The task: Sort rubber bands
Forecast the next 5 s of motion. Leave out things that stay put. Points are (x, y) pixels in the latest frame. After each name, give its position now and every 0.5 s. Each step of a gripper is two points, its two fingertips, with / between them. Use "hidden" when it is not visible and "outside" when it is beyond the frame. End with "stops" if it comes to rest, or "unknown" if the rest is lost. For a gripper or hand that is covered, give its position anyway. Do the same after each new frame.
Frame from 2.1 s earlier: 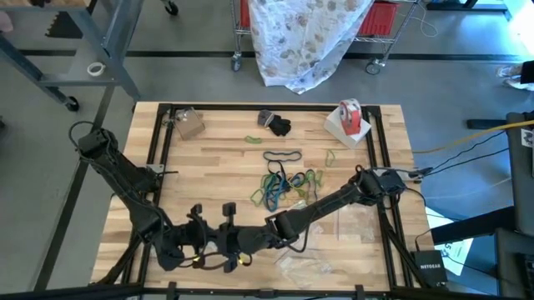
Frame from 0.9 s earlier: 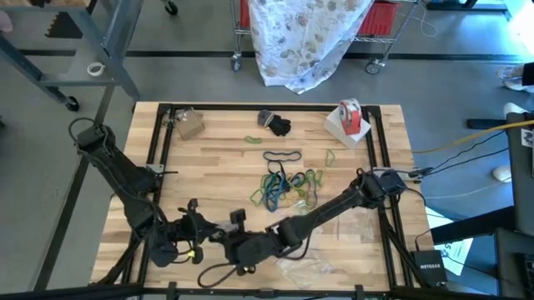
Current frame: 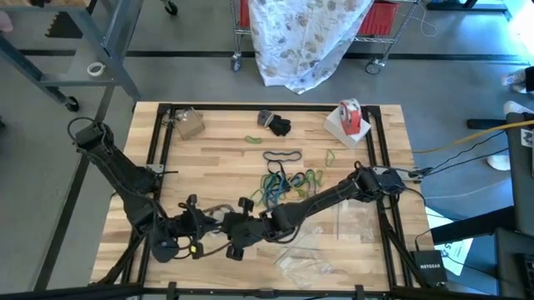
clear zip bag with dark bands: (218, 218) (217, 226) (221, 218) (222, 198) (217, 202) (212, 202) (211, 204) stops
robot's left gripper: (223, 223)/(223, 223) (219, 217)/(219, 217) (219, 228)/(219, 228) (221, 196)/(221, 196) (216, 193)/(216, 193) (207, 196)/(207, 196) stops
robot's right gripper: (222, 230)/(223, 226) (221, 229)/(224, 216) (241, 217)/(244, 204) (279, 195)/(282, 184) (289, 167)/(293, 157) (276, 161)/(282, 154) (276, 169)/(282, 164) (271, 171)/(276, 165) (266, 173)/(271, 166) (268, 175)/(270, 167) (268, 178)/(270, 169)

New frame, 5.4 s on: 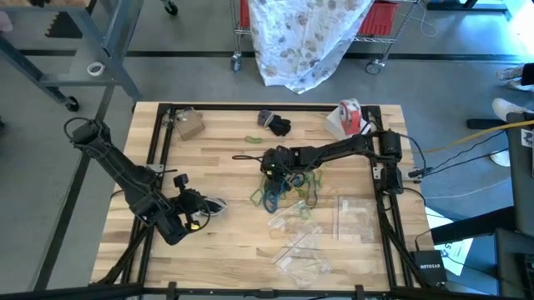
clear zip bag with dark bands: (211, 207) (212, 207) (212, 207) (214, 209) (216, 210) (217, 212) (217, 212) (217, 212) (217, 212) (221, 214) (221, 215)
blue rubber band: (273, 194) (268, 195) (264, 196) (263, 199) (261, 201) (262, 200) (264, 199) (264, 199) (264, 200) (282, 178) (285, 173)
black rubber band: (277, 179) (266, 184) (258, 188) hidden hidden hidden (264, 198) (263, 199) (262, 200) (267, 185) (266, 182)
green rubber band: (260, 192) (258, 194) (255, 196) (251, 194) (247, 193) (248, 194) (248, 194) (248, 194) (248, 194) hidden (248, 193)
robot's left gripper: (208, 198)/(208, 198) (209, 198)/(209, 198) (209, 198)/(209, 198) (212, 202)/(212, 202) (212, 203)/(212, 203) (213, 204)/(213, 204) (213, 203)/(213, 203) (213, 204)/(213, 204) (213, 203)/(213, 203) (218, 205)/(218, 205) (221, 207)/(221, 207)
robot's right gripper: (267, 175)/(268, 170) (255, 169)/(255, 169) (247, 158)/(247, 158) (259, 162)/(259, 162) (260, 154)/(260, 154) (271, 154)/(271, 154) (264, 162)/(264, 162) (263, 154)/(263, 154) (243, 173)/(243, 173) (217, 199)/(217, 199) (210, 211)/(210, 211)

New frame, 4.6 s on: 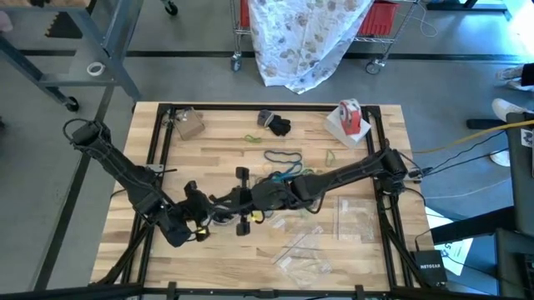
clear zip bag with dark bands: (222, 215) (221, 216) (219, 219) (215, 217) (219, 199) (214, 208) (210, 202) (209, 204) (210, 206) (214, 210) (216, 214)
blue rubber band: (285, 173) (285, 173) (285, 173) (285, 173) (285, 173) (285, 173) (285, 173) (285, 173) (269, 193) (236, 234) (229, 247)
black rubber band: (268, 182) (266, 182) (266, 182) (266, 182) (266, 182) (266, 182) (266, 182) hidden hidden (241, 220) (246, 211)
robot's left gripper: (220, 207)/(220, 207) (221, 207)/(221, 207) (224, 210)/(224, 210) (219, 209)/(219, 209) (220, 204)/(220, 204) (213, 197)/(213, 197) (207, 197)/(207, 197) (207, 197)/(207, 197) (207, 198)/(207, 198) (214, 205)/(214, 205) (213, 206)/(213, 206)
robot's right gripper: (215, 201)/(215, 201) (209, 212)/(209, 212) (208, 218)/(208, 218) (218, 219)/(218, 219) (224, 215)/(224, 209) (231, 209)/(231, 197) (258, 199)/(259, 189) (264, 201)/(263, 191) (259, 199)/(259, 198) (226, 218)/(226, 217) (246, 182)/(246, 181)

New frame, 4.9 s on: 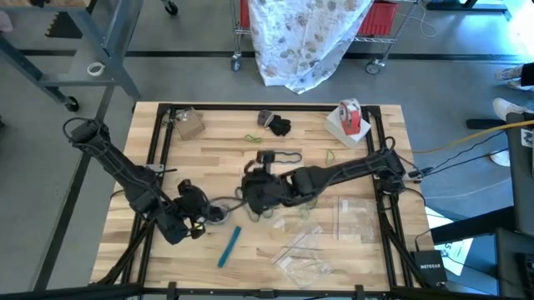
clear zip bag with dark bands: (216, 213) (218, 219) (223, 222) (222, 220) (221, 218) (219, 220) (216, 223) (219, 222) (221, 223) (224, 218) (227, 215)
black rubber band: (253, 210) (219, 214) (220, 217) hidden hidden hidden hidden hidden hidden hidden hidden
robot's left gripper: (214, 206)/(214, 206) (215, 206)/(215, 206) (220, 209)/(220, 209) (223, 209)/(223, 209) (223, 208)/(223, 208) (221, 215)/(221, 215) (220, 217)/(220, 217) (221, 212)/(221, 212) (221, 212)/(221, 212) (225, 214)/(225, 214) (227, 210)/(227, 210)
robot's right gripper: (247, 175)/(247, 174) (215, 212)/(215, 211) (212, 211)/(212, 210) (209, 218)/(209, 218) (206, 223)/(206, 222) (210, 218)/(209, 217) (219, 222)/(219, 221) (229, 228)/(228, 227) (223, 217)/(223, 217) (227, 213)/(227, 212) (234, 221)/(234, 221)

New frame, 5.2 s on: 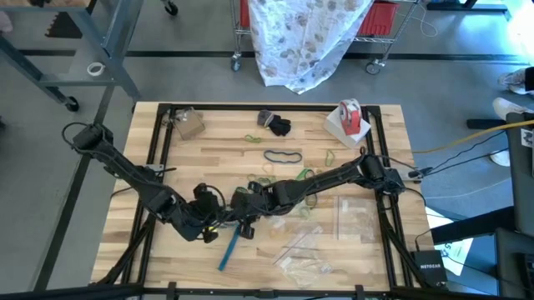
robot's left gripper: (227, 211)/(227, 211) (223, 208)/(223, 208) (222, 208)/(222, 208) (222, 210)/(222, 210) (224, 212)/(224, 212) (223, 212)/(223, 212) (222, 212)/(222, 212) (222, 213)/(222, 213) (222, 213)/(222, 213) (223, 212)/(223, 215) (199, 221)/(199, 226)
robot's right gripper: (237, 214)/(238, 213) (232, 215)/(233, 210) (221, 226)/(221, 218) (216, 223)/(216, 222) (222, 213)/(222, 213) (225, 215)/(225, 214) (251, 215)/(252, 211) (240, 220)/(241, 210) (238, 218)/(238, 217) (241, 217)/(241, 217) (243, 217)/(243, 217)

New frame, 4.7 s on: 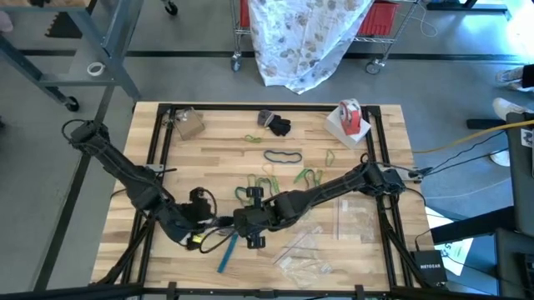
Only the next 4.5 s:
robot's left gripper: (218, 220)/(217, 225) (200, 219)/(200, 225) (205, 218)/(205, 222) (206, 222)/(206, 222) (205, 228)/(205, 228) (206, 228)/(206, 228) (206, 228)/(206, 228) (206, 228)/(206, 228) (204, 229)/(204, 229) (216, 218)/(216, 222)
robot's right gripper: (243, 217)/(243, 217) (243, 217)/(243, 217) (242, 217)/(242, 217) (244, 218)/(244, 217) (209, 228)/(209, 218) (202, 229)/(202, 220) (204, 227)/(204, 223) (207, 225)/(207, 224) (229, 219)/(229, 219) (227, 219)/(227, 219)

